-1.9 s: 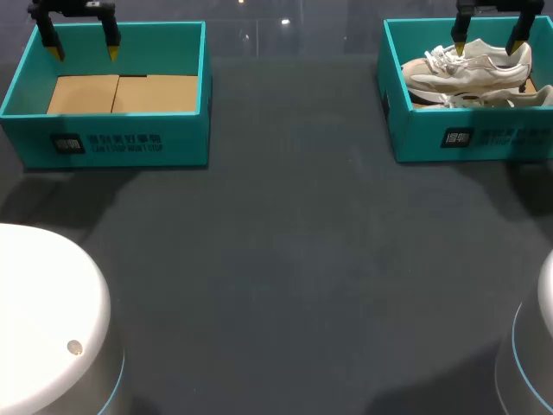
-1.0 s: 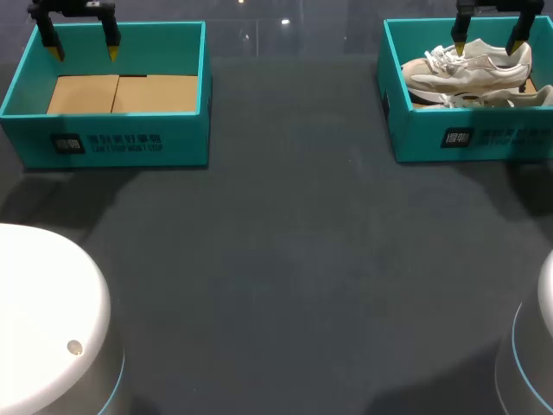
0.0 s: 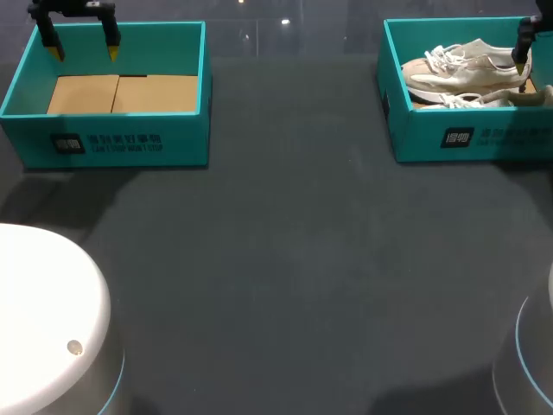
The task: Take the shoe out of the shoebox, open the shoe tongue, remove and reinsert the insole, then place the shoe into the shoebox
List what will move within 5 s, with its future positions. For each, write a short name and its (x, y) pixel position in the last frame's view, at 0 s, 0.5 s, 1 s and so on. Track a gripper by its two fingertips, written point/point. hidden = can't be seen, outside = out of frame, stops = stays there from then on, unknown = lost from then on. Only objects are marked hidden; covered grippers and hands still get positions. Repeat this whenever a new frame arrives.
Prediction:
white sneaker: (484, 115) (484, 115) (484, 115) (484, 115) (484, 115) (485, 114) (486, 99) (489, 78) (499, 50) (505, 29) (482, 45)
robot's right gripper: (520, 74)/outside (527, 85)/outside (537, 98)/outside (532, 106)/outside (531, 114)/outside (537, 120)/(551, 119) (544, 111)/(551, 110) (551, 87)/outside outside outside outside

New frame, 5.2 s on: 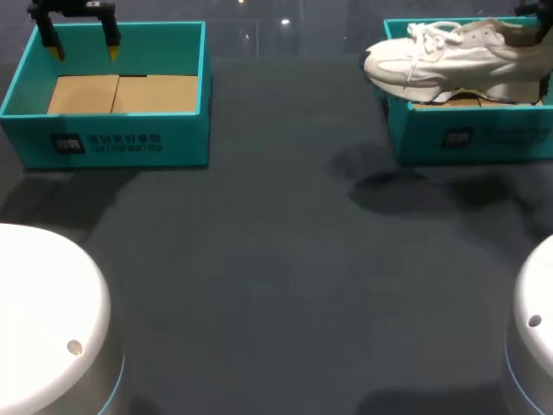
white sneaker: (463, 64) (420, 112) (410, 125) (362, 192) (322, 241) (293, 262) (278, 266) stops
robot's right gripper: (547, 63)/outside (504, 105)/(514, 103) (500, 113)/(511, 112) (443, 184)/(453, 183) (405, 229)/(414, 227) (373, 247)/(382, 245) (356, 256)/(365, 254) (357, 263)/(367, 261) (337, 253)/(381, 242) (360, 232)/(400, 207) (391, 232)/(412, 201)

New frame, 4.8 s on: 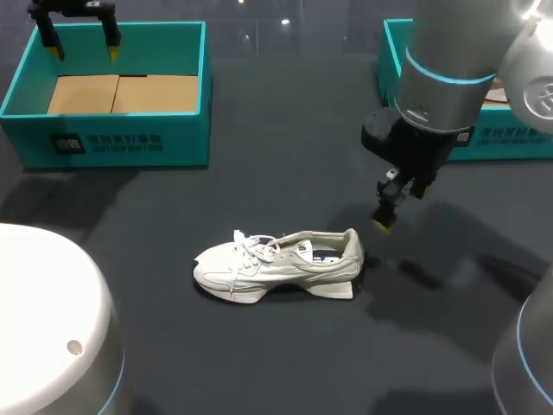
robot's right gripper: (383, 231)/(412, 201) (407, 231)/(418, 200) (420, 229)/(421, 190) (419, 237)/(423, 197) (423, 253)/(420, 211) (419, 265)/(414, 227) (424, 276)/(420, 239) (413, 278)/(411, 242) (392, 284)/(392, 246) (371, 284)/(371, 245) (358, 286)/(358, 246)

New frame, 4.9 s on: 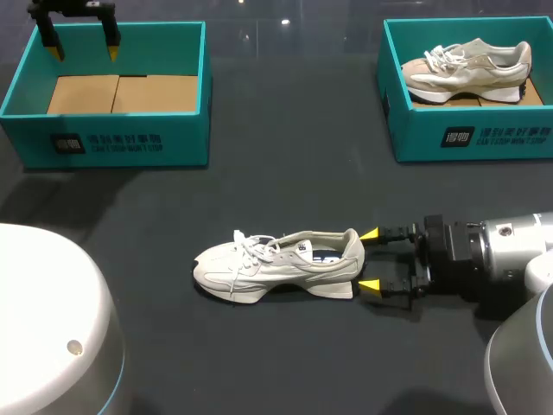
robot's left gripper: (66, 59)/(112, 58) (66, 59)/(112, 58) (66, 59)/(112, 58) (66, 59)/(112, 58) (66, 59)/(112, 58) (66, 59)/(112, 58) (76, 63)/(122, 62) (123, 99)/(171, 98) (133, 111)/(181, 110) (174, 150)/(225, 152) (193, 179)/(245, 180)
robot's right gripper: (360, 286)/(361, 247) (349, 286)/(348, 246) (340, 286)/(338, 246) (332, 288)/(330, 248) (326, 288)/(325, 251) stops

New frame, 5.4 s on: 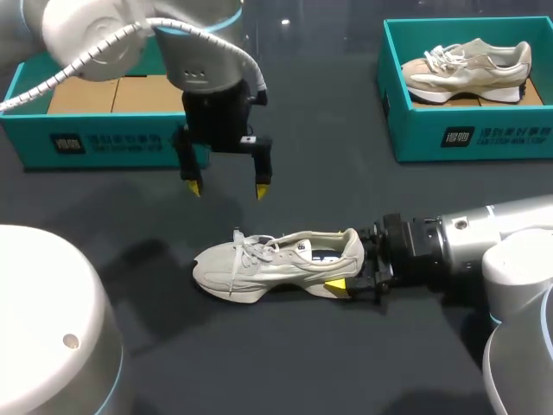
robot's left gripper: (204, 191)/(257, 194) (242, 219)/(294, 223) (267, 242)/(317, 244) (271, 247)/(319, 254) (266, 251)/(312, 260) (258, 250)/(301, 263) (251, 244)/(290, 257) (256, 244)/(287, 253) (270, 243)/(280, 245) (270, 241)/(272, 242) (228, 246)/(229, 246)

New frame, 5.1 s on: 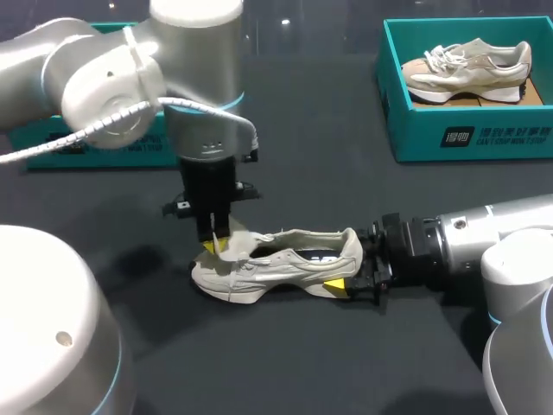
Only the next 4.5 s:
robot's left gripper: (215, 249)/(217, 249) (204, 270)/(209, 269) (186, 273)/(206, 267) (195, 237)/(219, 233) (218, 201)/(242, 203) (267, 181)/(275, 185) (282, 185)/(282, 185) (288, 209)/(288, 209) (284, 223)/(284, 223) (304, 239)/(304, 239)

